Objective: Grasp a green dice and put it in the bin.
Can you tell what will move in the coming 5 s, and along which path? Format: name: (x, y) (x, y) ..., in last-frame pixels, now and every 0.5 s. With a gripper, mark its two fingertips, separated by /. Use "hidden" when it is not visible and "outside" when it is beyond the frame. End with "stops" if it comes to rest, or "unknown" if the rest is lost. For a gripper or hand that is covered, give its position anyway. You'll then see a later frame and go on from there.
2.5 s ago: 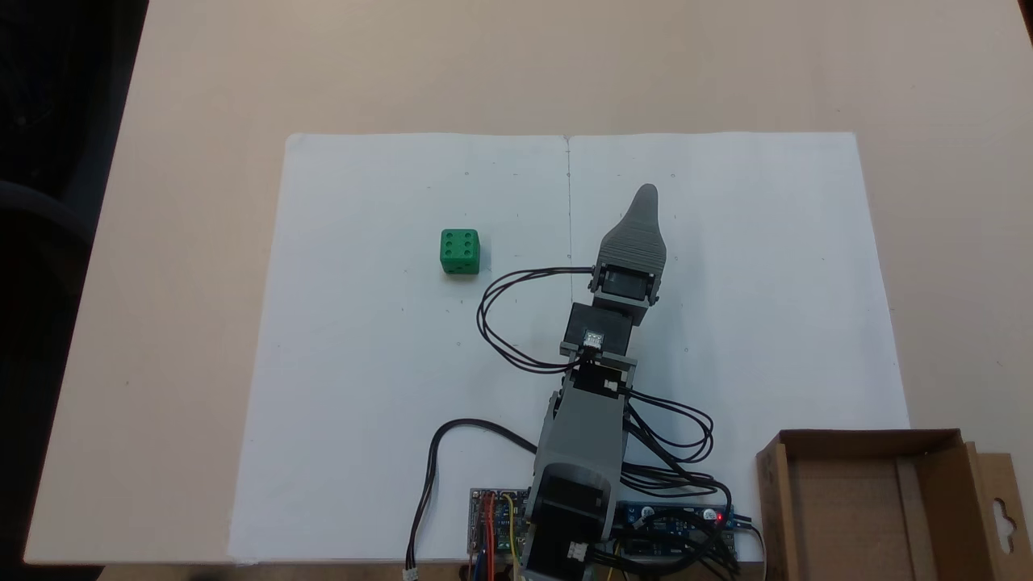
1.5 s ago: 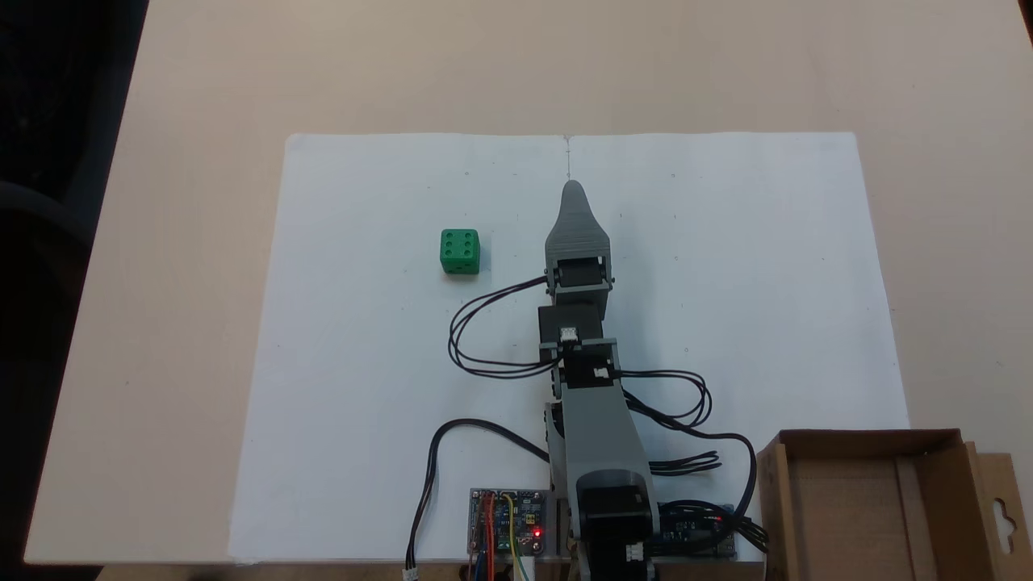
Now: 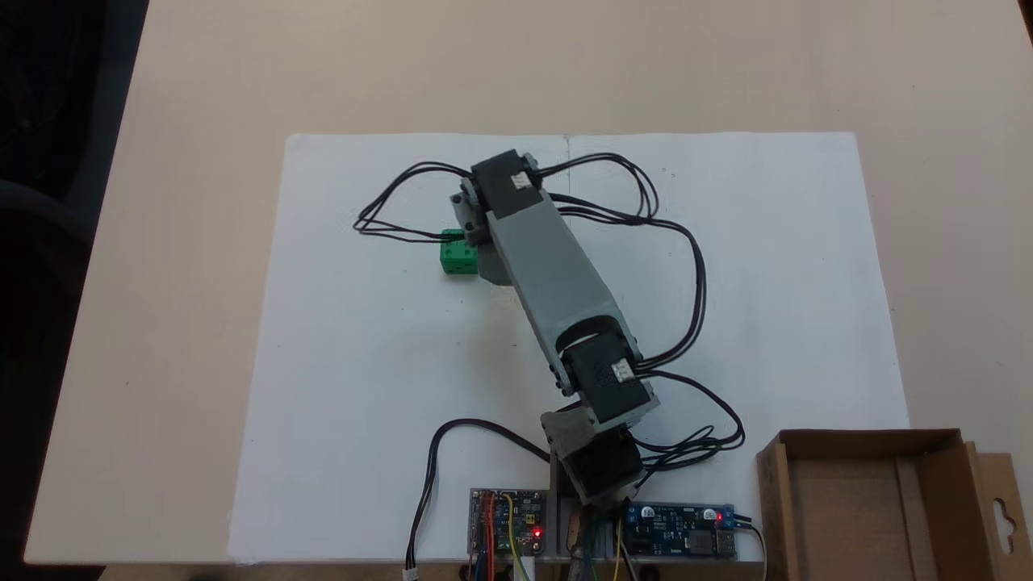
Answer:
gripper: (509, 220)/(506, 270) (469, 222)/(464, 269) (471, 221)/(463, 266) (463, 223)/(455, 267) (455, 231)/(448, 274) (459, 232)/(451, 274) (457, 245)/(452, 274) (457, 249)/(452, 275) (458, 254)/(453, 277) (520, 201)/(508, 224) (683, 176)/(660, 198)

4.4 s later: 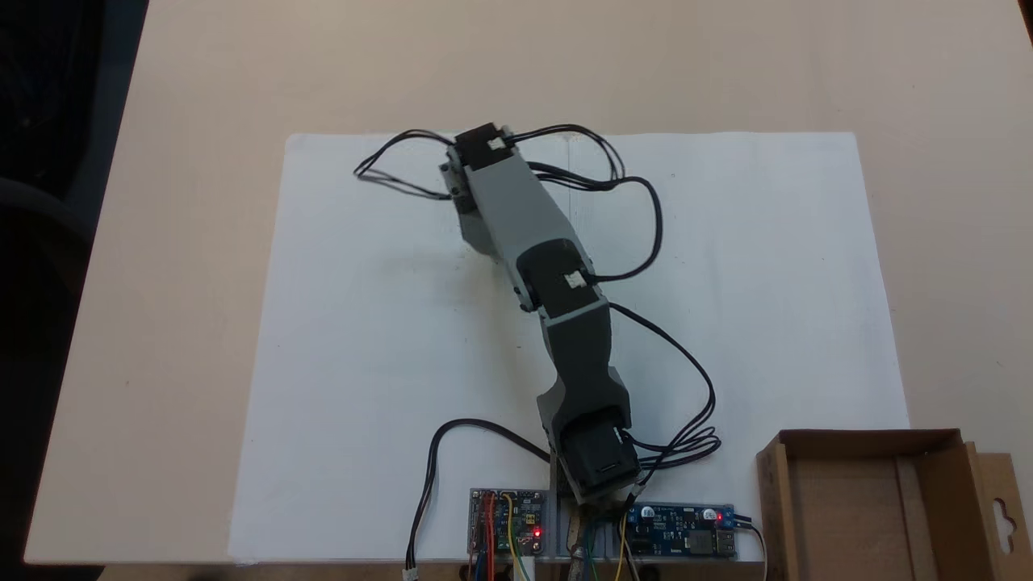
green dice: hidden hidden hidden (909, 475) hidden (899, 508) stops
gripper: (499, 222)/(490, 244) (645, 172)/(624, 194) (829, 270)/(800, 289) (938, 445)/(900, 456) (902, 494)/(868, 503) (941, 485)/(873, 503) outside/(969, 338) (733, 51)/(700, 114) (584, 202)/(577, 255) (581, 250)/(574, 297) (588, 211)/(579, 249)

